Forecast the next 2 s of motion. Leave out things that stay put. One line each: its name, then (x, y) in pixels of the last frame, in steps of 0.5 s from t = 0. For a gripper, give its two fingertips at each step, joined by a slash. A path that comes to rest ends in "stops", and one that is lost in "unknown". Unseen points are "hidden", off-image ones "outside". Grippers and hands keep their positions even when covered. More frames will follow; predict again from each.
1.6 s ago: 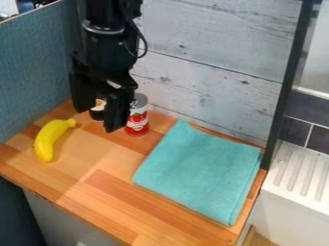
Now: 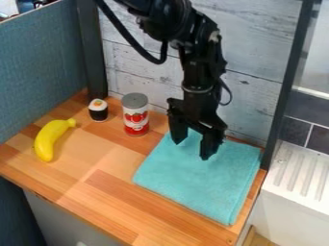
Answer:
turquoise cloth: (199, 171) (189, 188) (179, 205) (175, 212) (176, 213)
black robot gripper: (178, 142)/(205, 158) (170, 167)/(198, 186) (161, 192)/(191, 214) (159, 197)/(189, 220) (160, 187)/(190, 211)

